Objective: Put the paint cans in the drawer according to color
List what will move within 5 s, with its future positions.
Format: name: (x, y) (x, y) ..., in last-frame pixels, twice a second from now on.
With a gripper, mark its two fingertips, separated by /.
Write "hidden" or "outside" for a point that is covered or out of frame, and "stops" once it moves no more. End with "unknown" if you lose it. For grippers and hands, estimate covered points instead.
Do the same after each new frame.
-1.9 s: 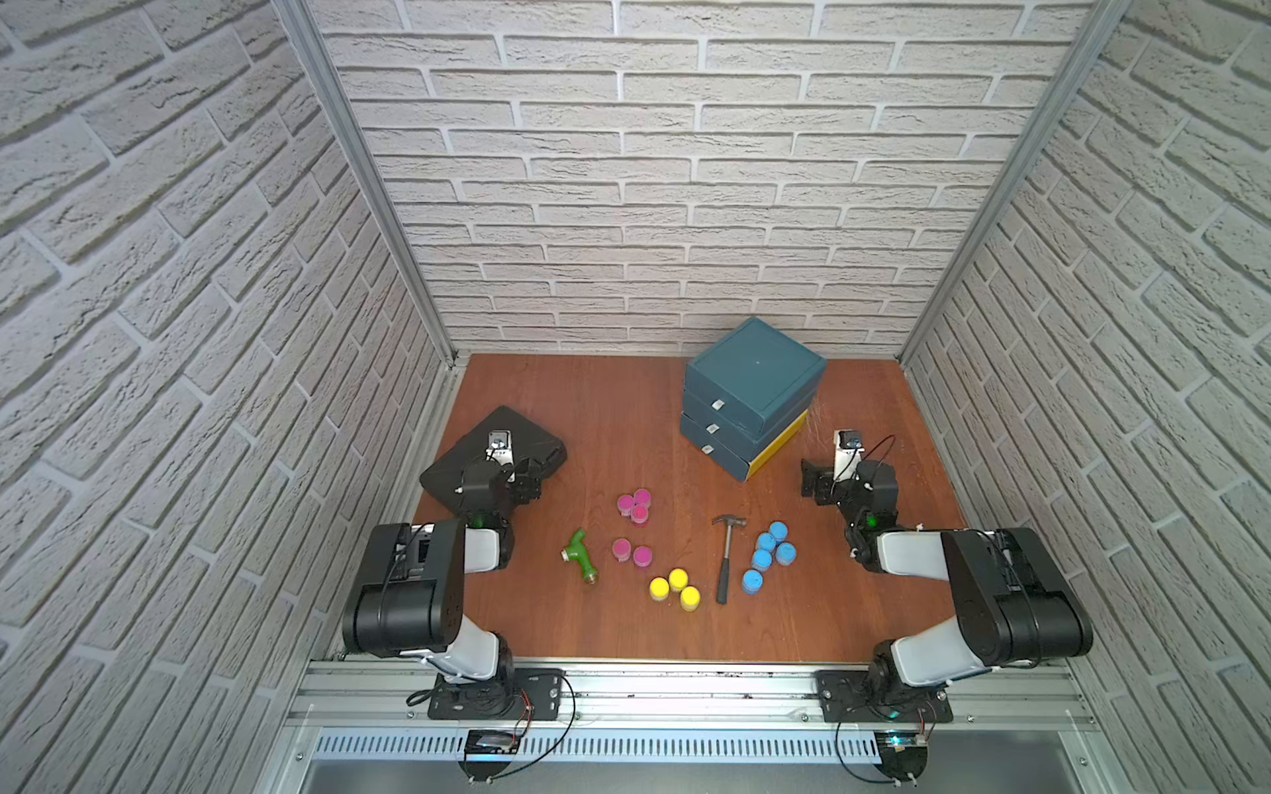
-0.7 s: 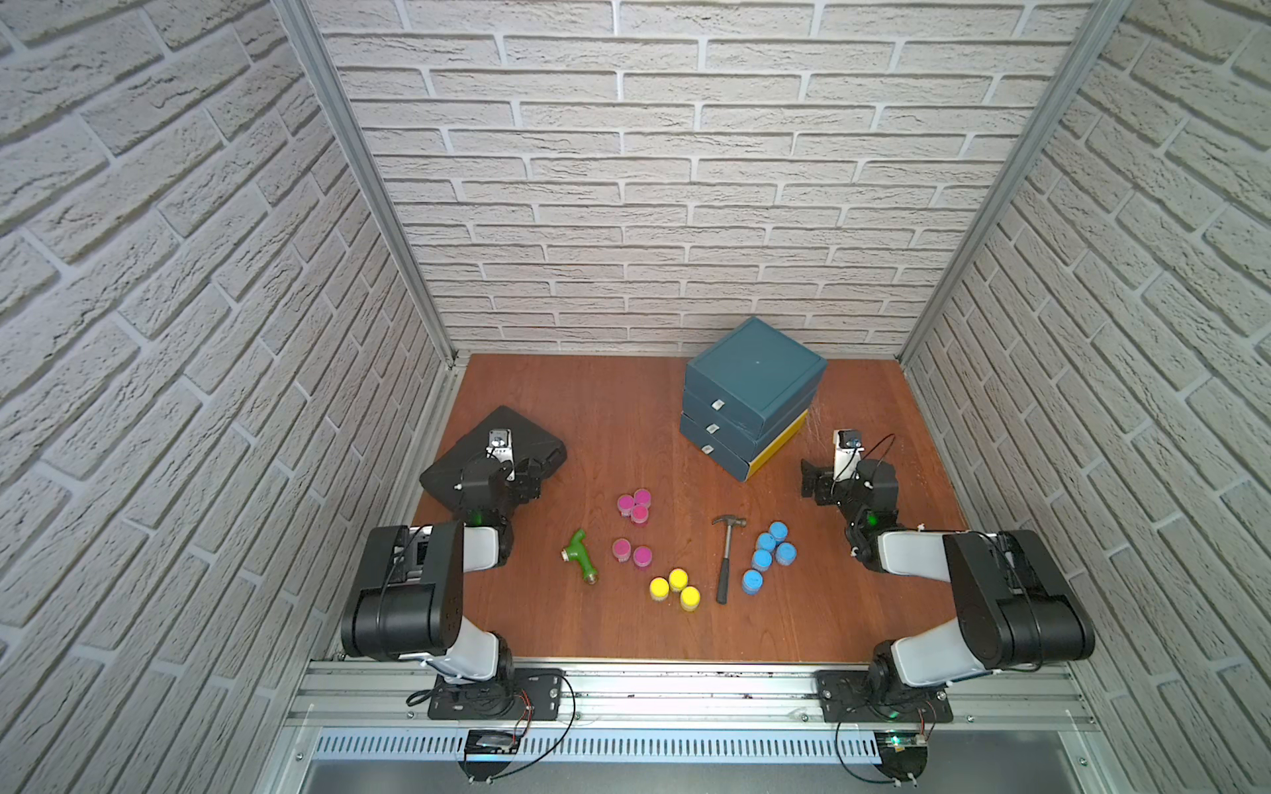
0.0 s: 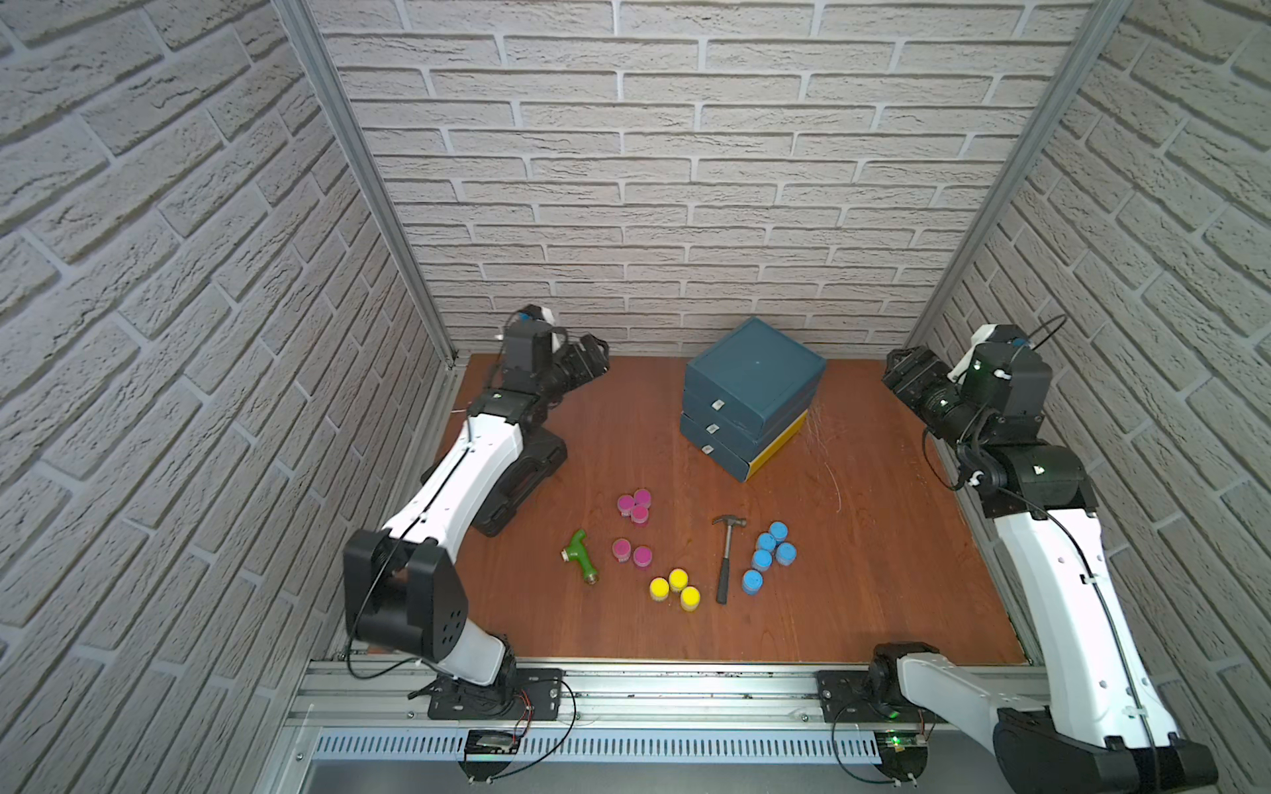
teal drawer: (753, 379) (753, 379) (753, 379) (753, 379) (750, 382) (735, 400) (713, 425) stops
robot's left gripper: (570, 365)/(607, 346) (704, 425)/(717, 411) (708, 409)/(718, 393) (713, 409)/(721, 397) (719, 402)/(720, 401) (701, 426)/(702, 424) (681, 455)/(682, 453) (671, 467)/(681, 453) (636, 474)/(658, 452) (564, 486)/(592, 464) (563, 488)/(591, 466)
robot's right gripper: (891, 353)/(920, 381) (839, 398)/(864, 419) (831, 401)/(854, 421) (828, 402)/(850, 421) (826, 406)/(847, 424) (818, 432)/(840, 446) (797, 472)/(820, 485) (793, 487)/(819, 501) (784, 517)/(813, 531) (766, 521)/(793, 534) (767, 528)/(790, 538)

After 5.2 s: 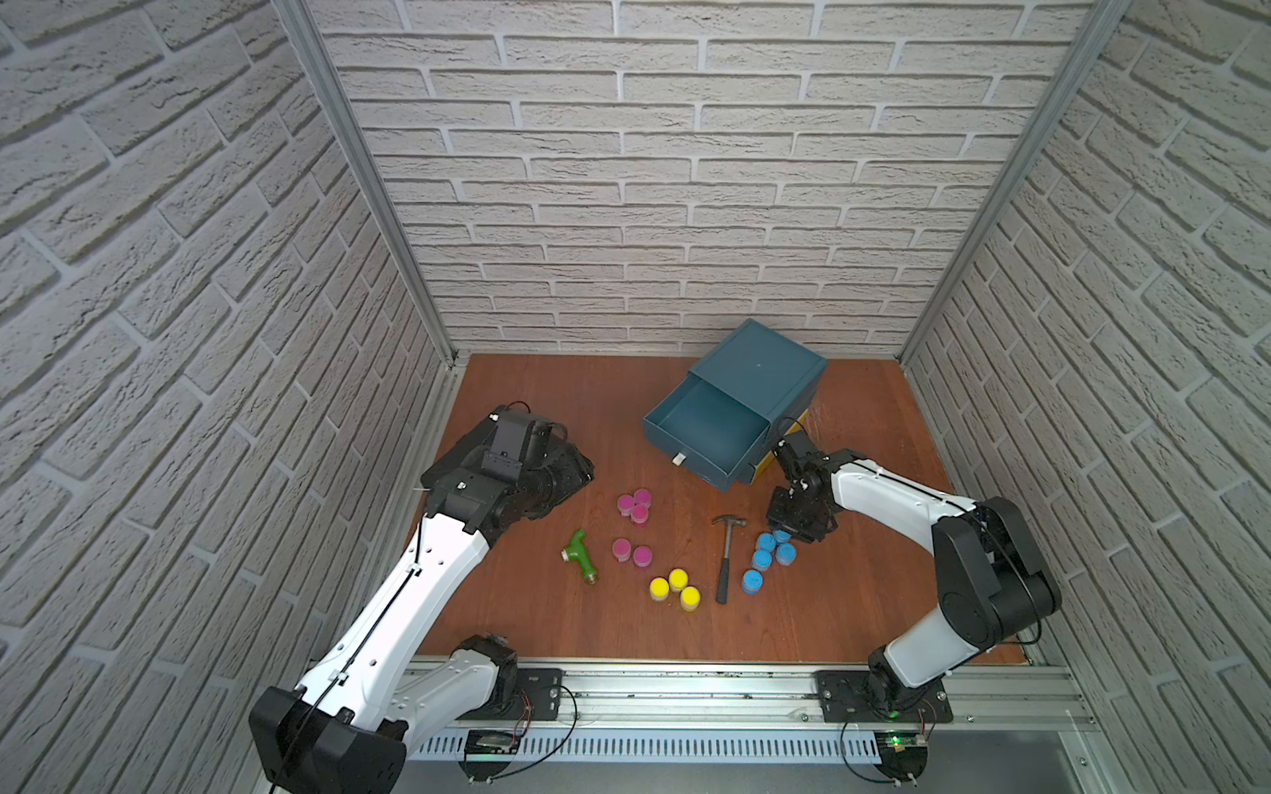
blue paint can: (781, 532) (790, 536) hidden (684, 418) (675, 427) stops
robot's left gripper: (563, 487)/(591, 465) (566, 487)/(593, 466) (576, 484)/(604, 465) (582, 484)/(611, 467) (586, 486)/(615, 469) (586, 485)/(615, 469) (584, 478)/(614, 462) (580, 466)/(612, 455) (573, 461)/(607, 460) stops
robot's right gripper: (773, 529)/(789, 537) (794, 509)/(810, 516) (721, 386)/(739, 387) (677, 417)/(693, 416) (667, 425)/(683, 424) (661, 425)/(684, 423) (692, 392)/(718, 391) (794, 473)/(821, 480) (783, 552)/(815, 563) (775, 553)/(803, 562) (777, 551)/(802, 559)

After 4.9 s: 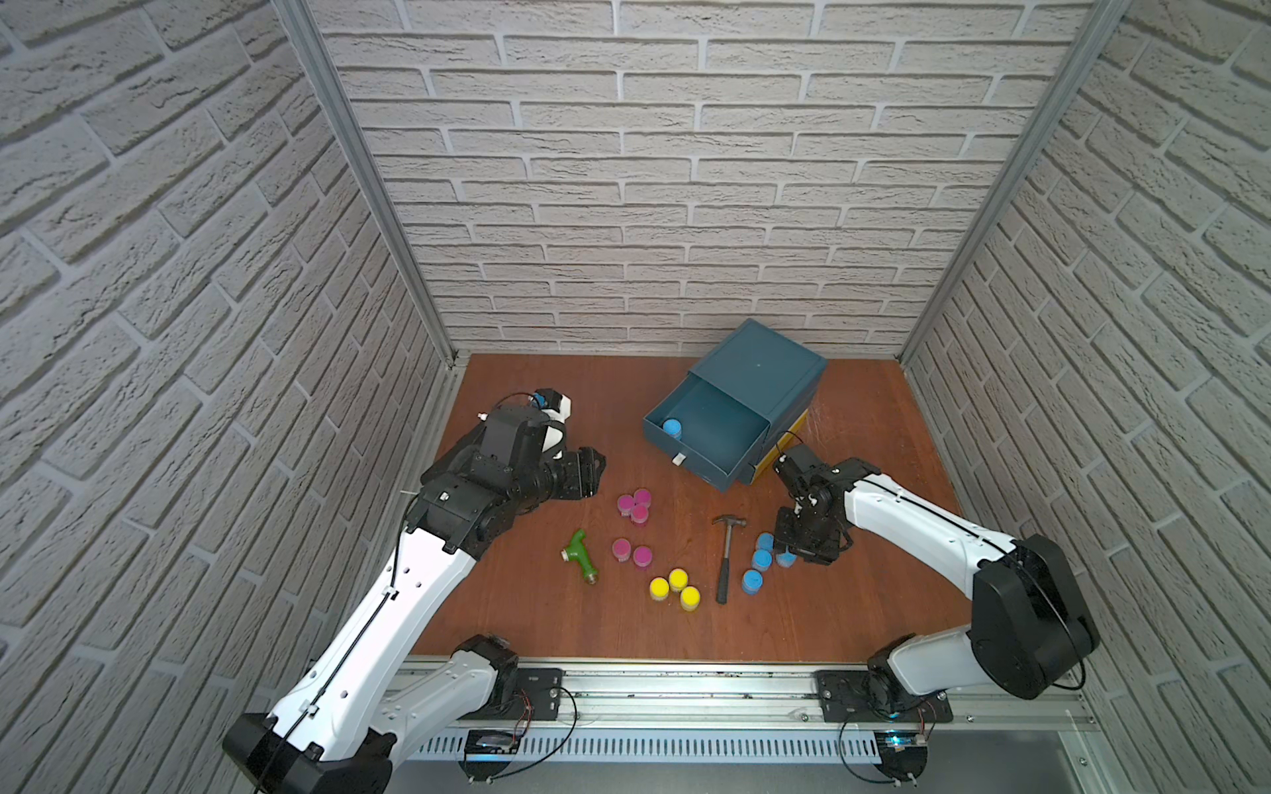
blue paint can: (786, 556) (786, 556) (790, 557) hidden hidden hidden hidden (687, 436) stops
robot's right gripper: (778, 551)/(804, 559) (776, 554)/(801, 562) (781, 557)/(799, 562) (799, 513)/(817, 518) (764, 425)/(784, 427) (702, 424)/(719, 423) (687, 441)/(703, 440) (678, 439)/(695, 438) (674, 429)/(701, 428) (755, 446)/(780, 449) (790, 527)/(817, 540)

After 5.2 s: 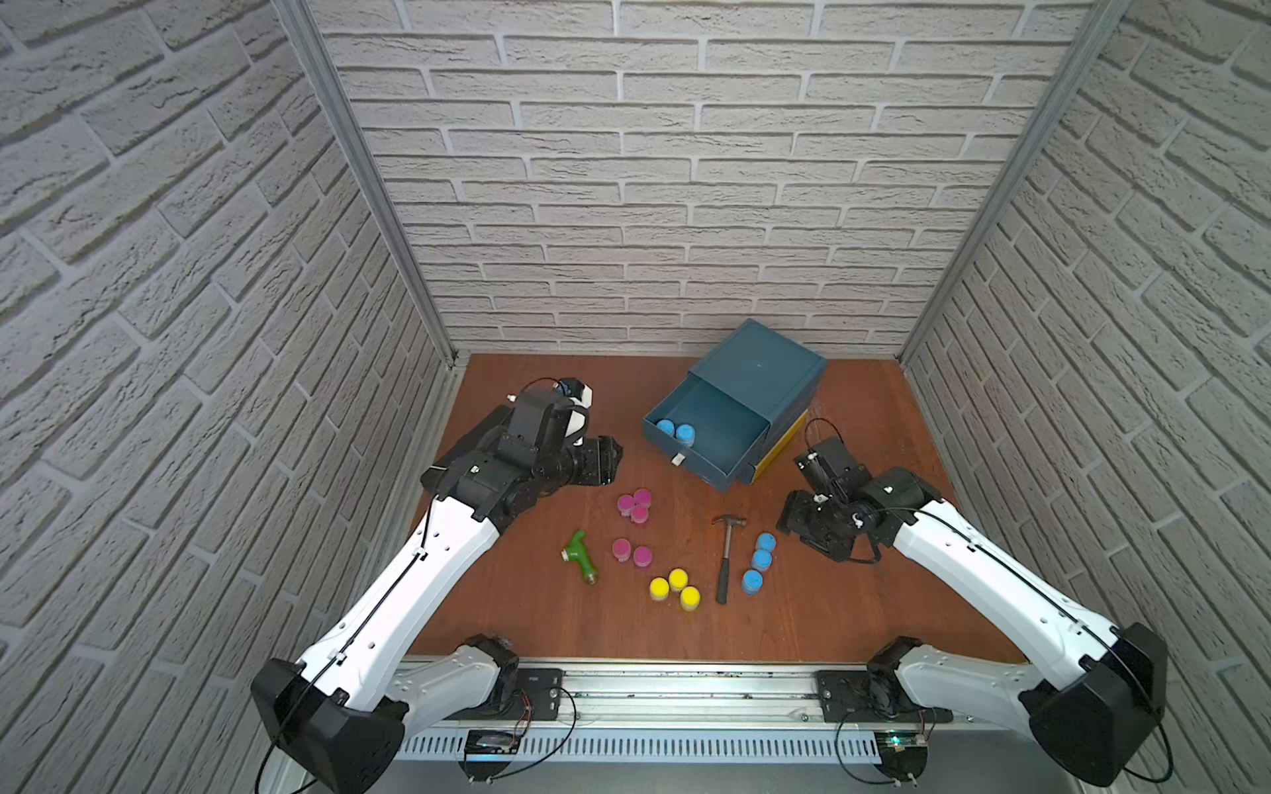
blue paint can: (765, 542) (765, 542) (765, 542) (767, 546) hidden hidden hidden hidden hidden (697, 445) (697, 445)
robot's right gripper: (779, 526)/(810, 543) (760, 529)/(793, 548) (751, 533)/(780, 548) (760, 543)/(776, 552) (784, 528)/(801, 535) (773, 434)/(792, 437) (710, 420)/(728, 419) (701, 432)/(718, 430) (692, 443)/(708, 440) (684, 447)/(709, 444) (688, 428)/(716, 425)

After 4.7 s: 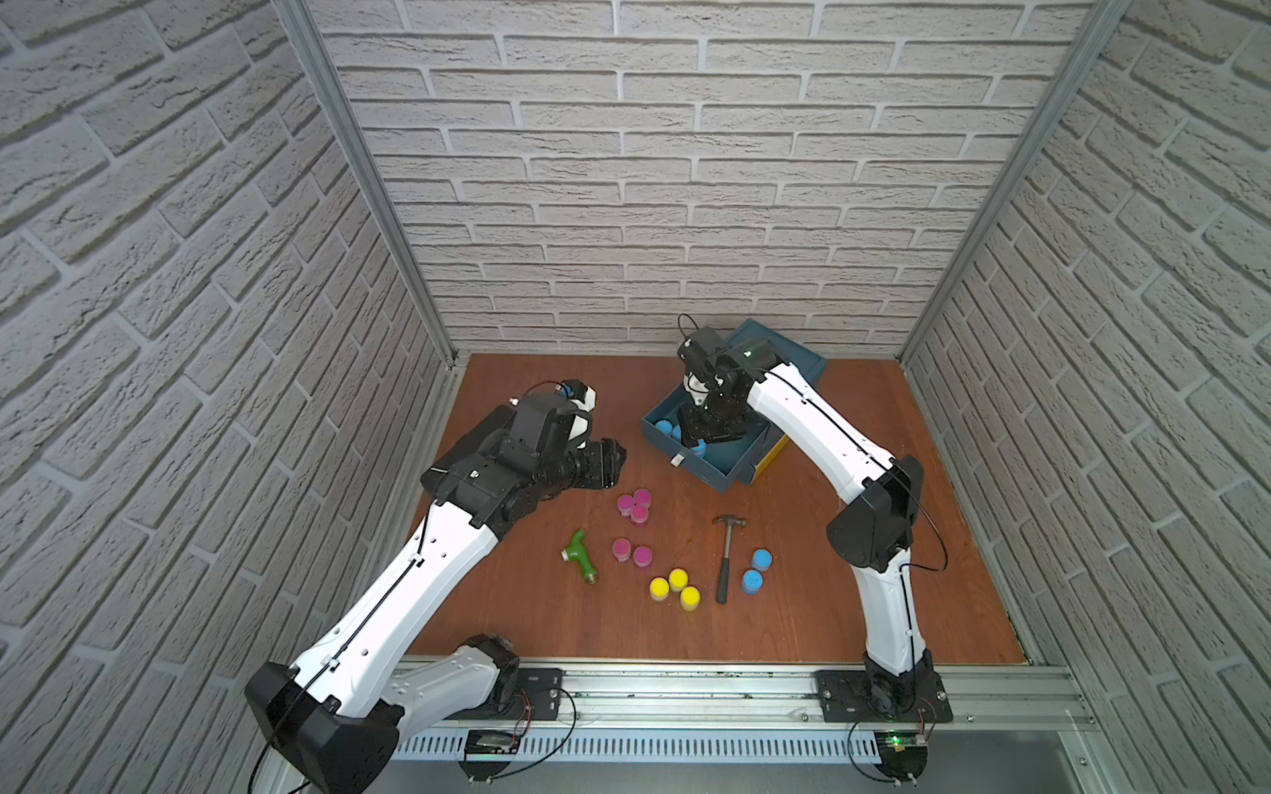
blue paint can: (761, 560) (761, 560) (761, 560) (761, 560) (761, 560) (763, 561) (765, 562) hidden hidden hidden (711, 453)
robot's right gripper: (684, 445)/(711, 441) (707, 413)/(733, 412) (785, 485)/(812, 493) (766, 536)/(799, 555) (747, 549)/(779, 567) (749, 555)/(773, 568) (760, 562)/(772, 569) (780, 502)/(796, 508) (739, 424)/(756, 425) (715, 437)/(731, 435) (705, 451)/(721, 449)

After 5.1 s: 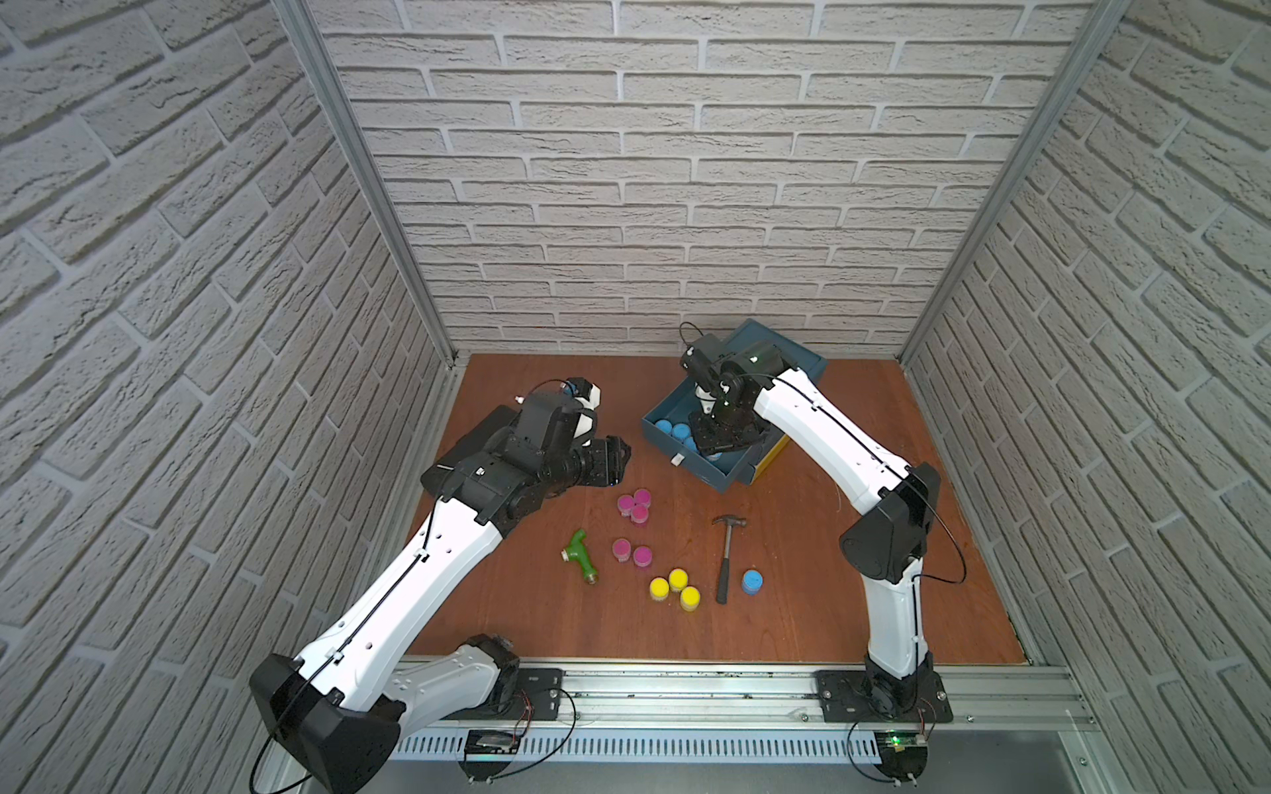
robot's right gripper: (703, 453)/(719, 450) (697, 455)/(722, 452) (702, 446)/(725, 444) (765, 457)/(792, 459) (772, 552)/(802, 556) (740, 571)/(774, 576) (737, 585)/(768, 586) (745, 585)/(765, 585) (760, 575)/(778, 575) (757, 451)/(777, 451) (719, 432)/(737, 430)

